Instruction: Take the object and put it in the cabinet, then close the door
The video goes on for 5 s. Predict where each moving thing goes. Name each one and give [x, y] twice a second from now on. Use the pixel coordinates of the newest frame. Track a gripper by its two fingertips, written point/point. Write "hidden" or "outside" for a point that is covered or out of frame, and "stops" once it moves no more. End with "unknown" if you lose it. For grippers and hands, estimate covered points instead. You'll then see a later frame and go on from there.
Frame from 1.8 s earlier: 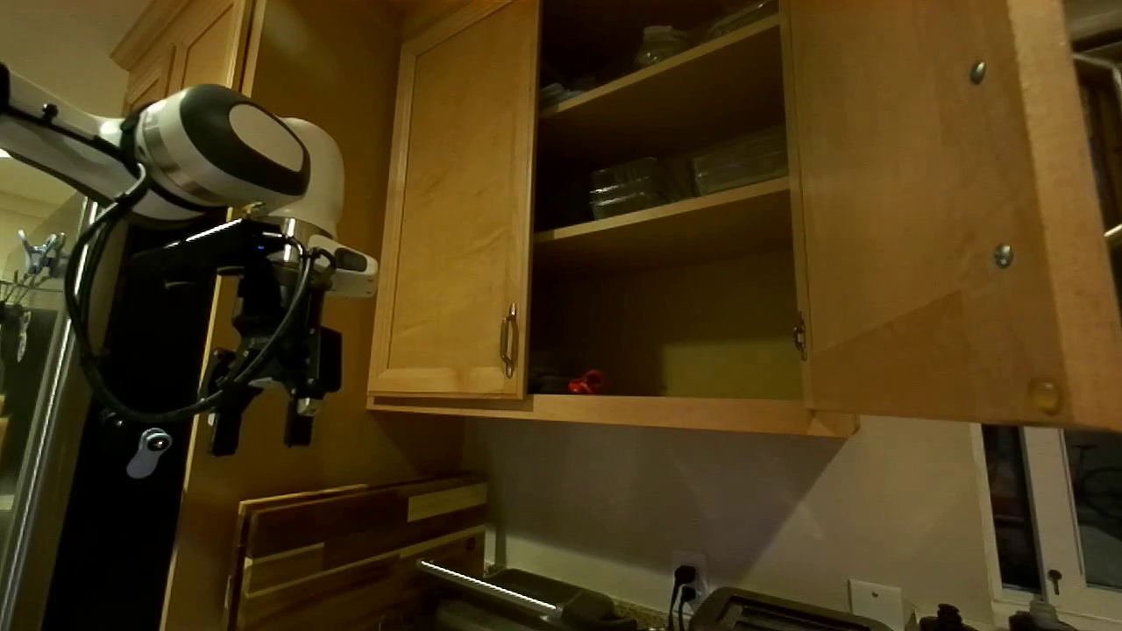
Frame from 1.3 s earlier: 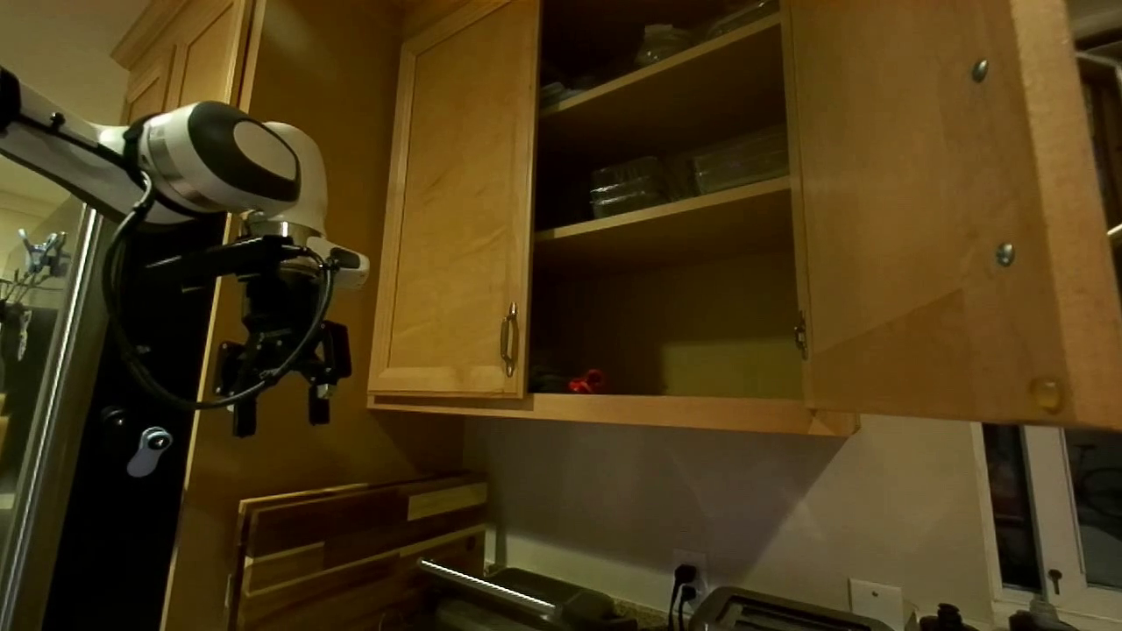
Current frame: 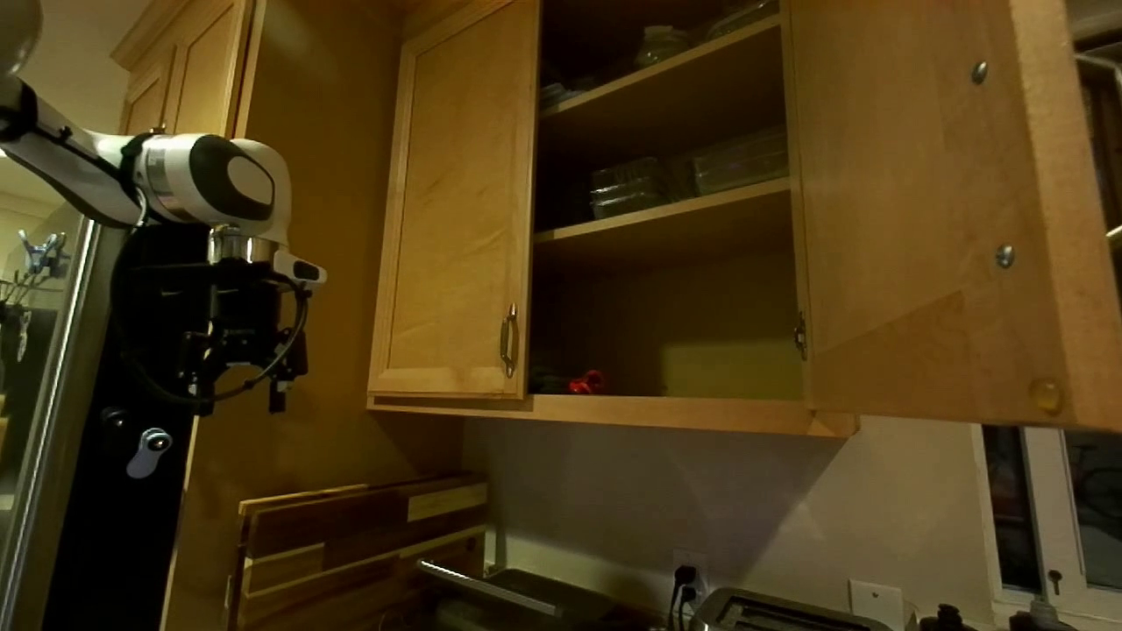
black magnetic clip: [112, 431] [112, 431] [112, 431] [112, 431] [112, 431] [112, 431] [112, 431] [114, 429] [117, 414] [163, 399] [247, 397]
gripper: [276, 411]/[209, 413] [199, 425]/[153, 406] [160, 427]/[126, 399] [155, 429]/[122, 399] [146, 420]/[121, 385] [149, 450]/[128, 416] [135, 444]/[125, 424] [128, 433]/[126, 430] [112, 425]/[110, 422] [151, 409]/[150, 405] [263, 391]/[262, 388]

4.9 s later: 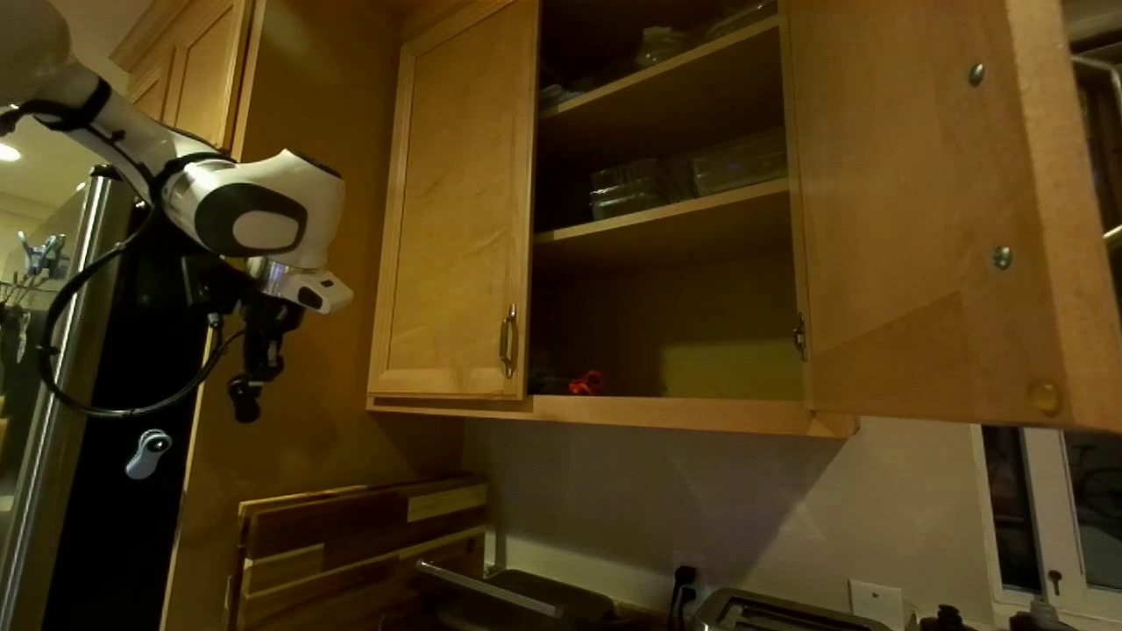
black magnetic clip: [244, 398] [272, 392] [304, 387] [400, 380] [501, 365] [574, 352] [616, 354] [623, 371] [619, 375] [616, 380] [614, 382]
gripper: [249, 394]/[248, 391] [301, 379]/[301, 376] [304, 381]/[303, 378] [403, 374]/[403, 372] [503, 355]/[503, 353] [578, 349]/[578, 347] [618, 345]/[618, 343] [619, 370]/[618, 369] [621, 372]/[620, 371] [616, 375]/[615, 372] [613, 380]/[610, 366]

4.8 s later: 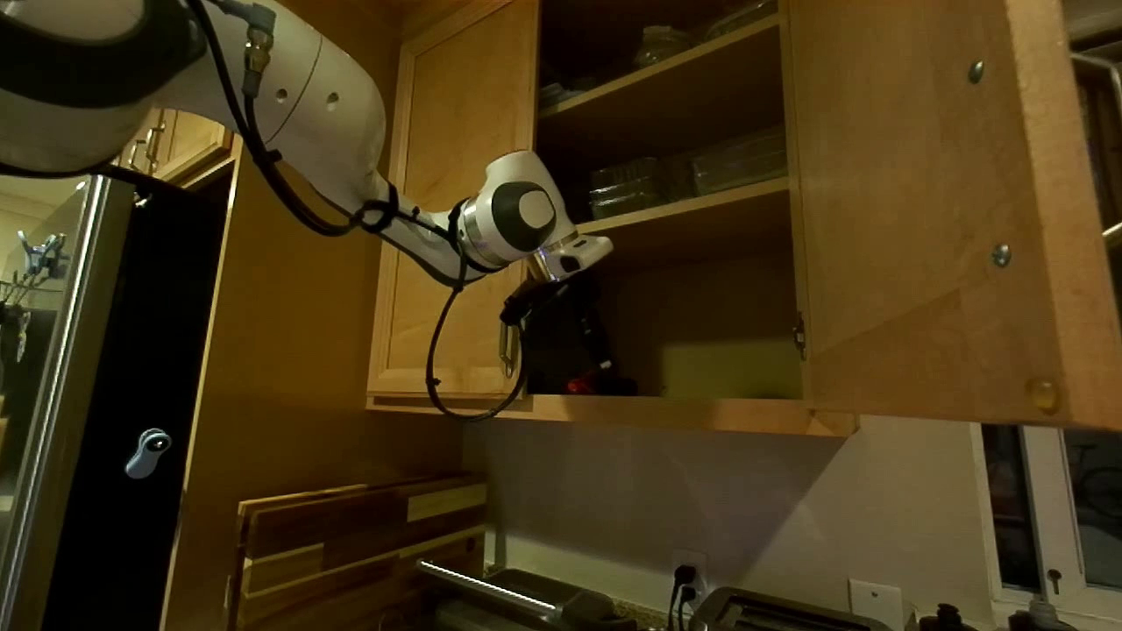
gripper: [614, 379]/[612, 369] [598, 372]/[594, 353] [479, 382]/[493, 368] [341, 427]/[365, 414] [268, 457]/[299, 440] [266, 459]/[297, 442] [206, 468]/[243, 446] [160, 482]/[203, 454] [165, 478]/[203, 447] [162, 478]/[198, 447] [156, 466]/[183, 433]

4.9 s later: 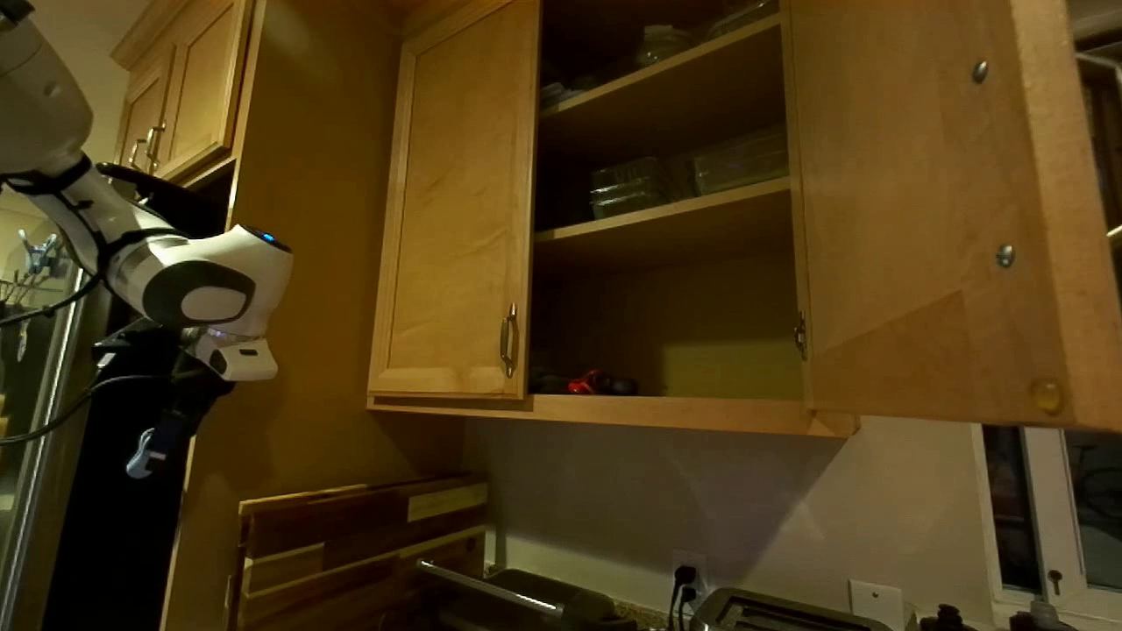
light blue magnetic clip: [149, 452] [149, 452] [149, 452] [148, 455] [144, 462] [154, 461] [216, 454] [281, 442] [287, 440] [351, 433] [440, 418]
gripper: [157, 467]/[185, 435] [155, 466]/[173, 433] [160, 462]/[171, 433] [156, 460]/[161, 447] [155, 458]/[156, 456] [156, 457]/[157, 455] [223, 446]/[225, 444] [285, 436]/[287, 433] [289, 436]/[291, 434] [326, 432]/[329, 430] [444, 415]/[447, 413]

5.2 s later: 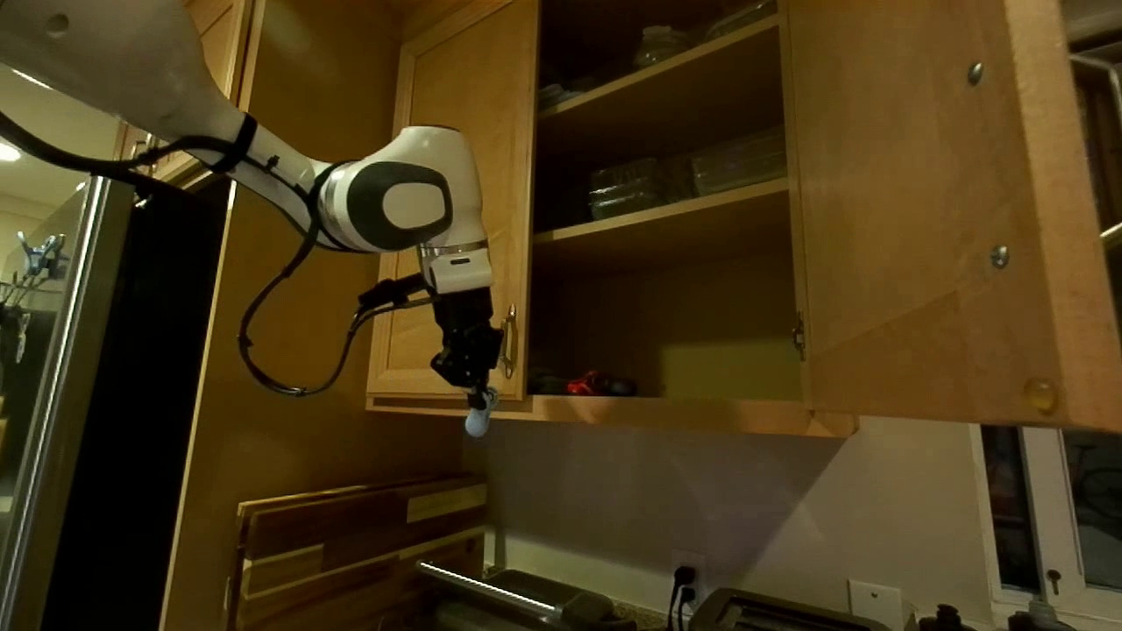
light blue magnetic clip: [480, 410] [526, 394] [572, 379] [632, 363] [657, 369] [669, 372] [671, 386] stops
gripper: [478, 406]/[480, 404] [485, 402]/[488, 400] [565, 376]/[568, 373] [630, 357]/[633, 355] [656, 370]/[659, 368] [666, 368]/[669, 365] [659, 371]/[668, 363] [647, 376]/[673, 354] [613, 359]/[653, 336] [577, 395]/[619, 373] [560, 459]/[582, 432]

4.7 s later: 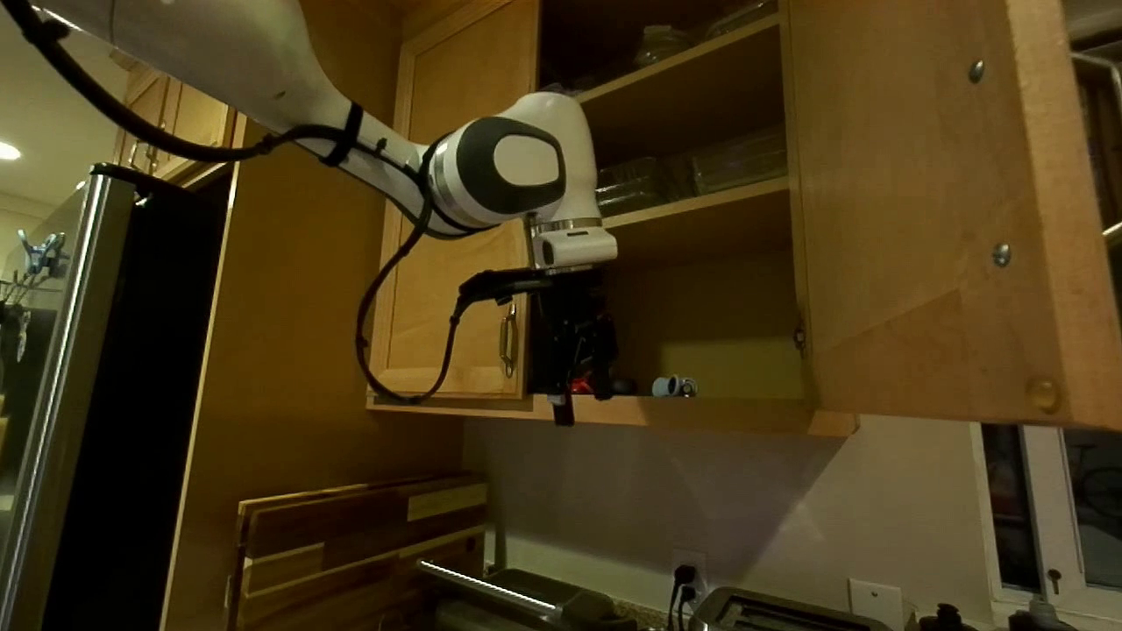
gripper: [569, 426]/[603, 402] [554, 474]/[566, 448] [553, 474]/[561, 448] [560, 499]/[539, 478] [585, 522]/[529, 512] [596, 523]/[533, 516] [622, 521]/[552, 526] [645, 537]/[568, 547] [648, 539]/[570, 549] [693, 554]/[603, 570] outside

